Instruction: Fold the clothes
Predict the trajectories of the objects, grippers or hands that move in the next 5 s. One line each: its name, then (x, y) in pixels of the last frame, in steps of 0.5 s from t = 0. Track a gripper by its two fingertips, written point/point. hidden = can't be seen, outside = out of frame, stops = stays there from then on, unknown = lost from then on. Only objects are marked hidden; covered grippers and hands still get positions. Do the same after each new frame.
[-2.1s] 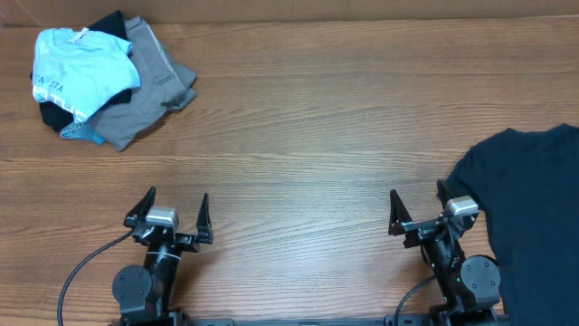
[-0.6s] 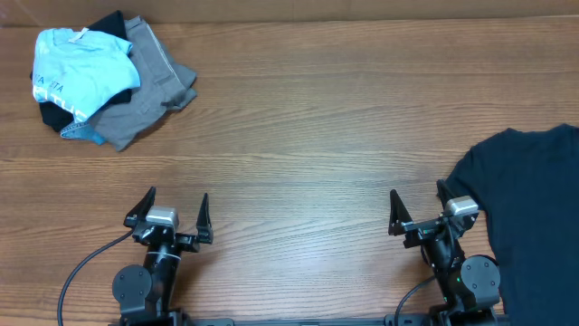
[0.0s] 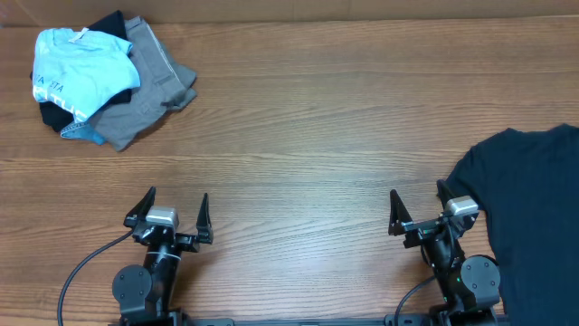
black t-shirt: (548, 223) (548, 223) (548, 223) (548, 223) (548, 223) (548, 223) (531, 219) (465, 203) (400, 188) (391, 186) (391, 186)
robot's left gripper: (156, 189)/(205, 195) (153, 189)/(202, 194) (150, 183)/(200, 188) (139, 144)/(189, 140) (154, 139)/(199, 132) (155, 142)/(200, 135) (155, 142)/(200, 135) (147, 141)/(194, 133) (146, 138)/(195, 132) (241, 125)/(275, 136) (263, 143)/(290, 153)
robot's right gripper: (393, 192)/(438, 182) (393, 192)/(438, 182) (395, 189)/(435, 180) (413, 160)/(461, 166) (432, 137)/(469, 159) (439, 164)/(455, 177) (449, 171)/(451, 173) (347, 134)/(347, 134) (276, 178)/(300, 179) (384, 111)/(410, 124) (414, 137)/(448, 157)

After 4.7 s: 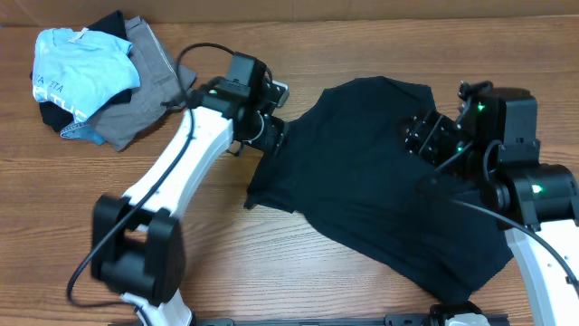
black t-shirt: (391, 186) (391, 186) (338, 178) (289, 172) (289, 172) (318, 168) (335, 165) stops
robot's left gripper: (258, 133)/(284, 142) (267, 145)/(285, 152) (219, 149)/(219, 149) (166, 138)/(188, 134) (139, 115)/(178, 109) (140, 122)/(183, 115) (148, 154)/(189, 147) (209, 222)/(232, 220) (213, 234)/(228, 233) (221, 226)/(221, 226) (220, 226)/(221, 226)
robot's right gripper: (398, 124)/(425, 140) (422, 136)/(460, 159) (435, 144)/(470, 173) (419, 163)/(442, 177) (419, 177)/(430, 184) (463, 122)/(472, 130) (483, 98)/(500, 115) (458, 128)/(477, 146) (428, 182)/(445, 199) (411, 235)/(427, 253) (420, 255)/(435, 274)

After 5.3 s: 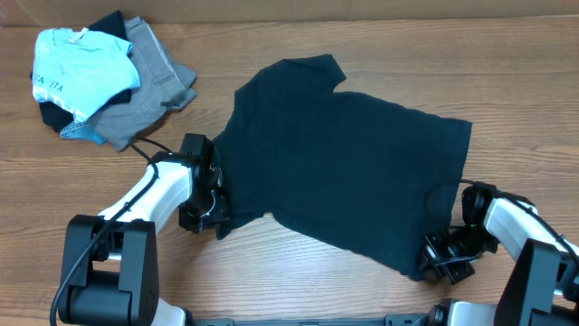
black t-shirt: (335, 165) (337, 160) (342, 138) (342, 141) (340, 150) (340, 146) (340, 145) (340, 144) stops
robot's left gripper: (219, 226)/(219, 226) (215, 203)/(215, 203) (212, 125)/(213, 125) (218, 136)/(218, 136) (209, 163)/(210, 163) (217, 129)/(223, 129) (223, 147)/(236, 147) (223, 169)/(233, 170) (227, 166)/(227, 166) (228, 138)/(228, 138) (234, 115)/(234, 115)
robot's right gripper: (419, 273)/(421, 277) (425, 256)/(425, 256) (437, 210)/(437, 210) (440, 208)/(440, 208) (451, 230)/(451, 230) (451, 211)/(451, 211) (452, 199)/(452, 199) stops

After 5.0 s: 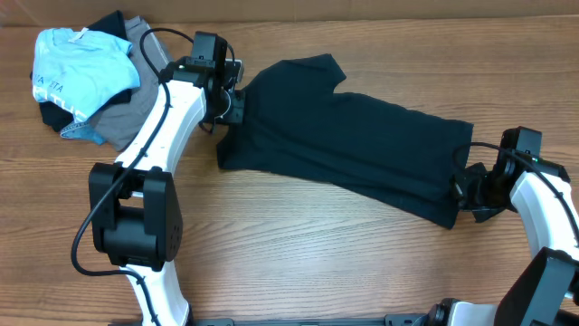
black t-shirt: (338, 140) (338, 140) (327, 145) (297, 158) (296, 165) (304, 173) stops
robot's left gripper: (234, 115)/(234, 115) (209, 138)/(241, 140) (218, 170)/(219, 170) (166, 204)/(185, 203) (173, 173)/(215, 168) (180, 133)/(224, 127) (233, 78)/(263, 87) (262, 89)/(281, 98) (270, 89)/(271, 90) (262, 91)/(262, 91) (257, 91)/(257, 91)
robot's right gripper: (452, 197)/(452, 198) (445, 186)/(462, 213) (444, 197)/(462, 224) (439, 201)/(456, 223) (404, 224)/(407, 228) (427, 229)/(447, 253) (444, 151)/(464, 173) (438, 151)/(458, 172) (441, 151)/(462, 172) (451, 125)/(468, 141) (433, 141)/(445, 153)

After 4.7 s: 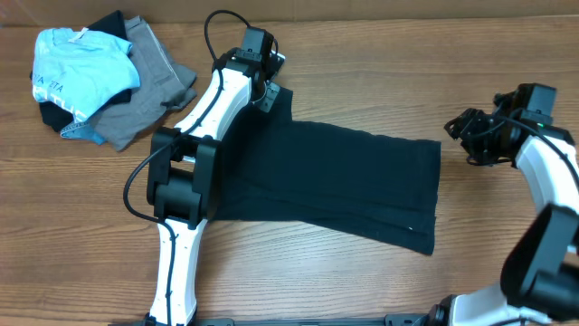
black t-shirt: (308, 176) (306, 174) (307, 178) (308, 184) (308, 184) (308, 184) (307, 188) (305, 192) stops
robot's left gripper: (260, 98)/(260, 98) (254, 78)/(254, 78) (230, 109)/(230, 109) (222, 113)/(223, 113) (226, 113)/(226, 113) (226, 114)/(226, 114) (221, 128)/(221, 128) (198, 142)/(198, 142) (199, 161)/(200, 161) (195, 167)/(207, 167) (188, 143)/(200, 143)
robot's right gripper: (445, 129)/(460, 144) (424, 146)/(429, 151) (437, 157)/(437, 157) (433, 131)/(450, 145) (422, 138)/(435, 148) (426, 150)/(426, 151) (441, 150)/(441, 150) (438, 186)/(438, 186) (438, 199)/(438, 199) (427, 190)/(458, 213) (423, 199)/(447, 219)

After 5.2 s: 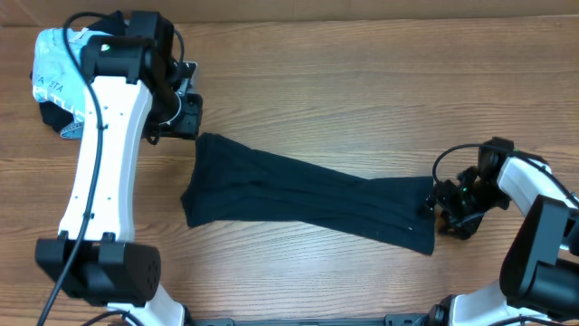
black t-shirt: (305, 195) (313, 197) (322, 197) (315, 195) (303, 193) stops
robot's left gripper: (179, 134)/(197, 135) (177, 129)/(197, 130) (177, 129)/(197, 130) (177, 130)/(197, 131) (177, 130)/(197, 131) (174, 129)/(200, 131) (175, 131)/(203, 133) (174, 131)/(204, 133) (182, 145)/(215, 146) (212, 181)/(242, 180) (232, 189)/(255, 187)
robot's right gripper: (418, 213)/(438, 231) (420, 219)/(420, 219) (456, 200)/(457, 200) (396, 185)/(396, 185) (341, 183)/(341, 183) (331, 183)/(342, 187) (363, 182)/(363, 182) (327, 175)/(327, 175) (352, 203)/(354, 203) (358, 213)/(359, 214) (358, 212)/(359, 213)

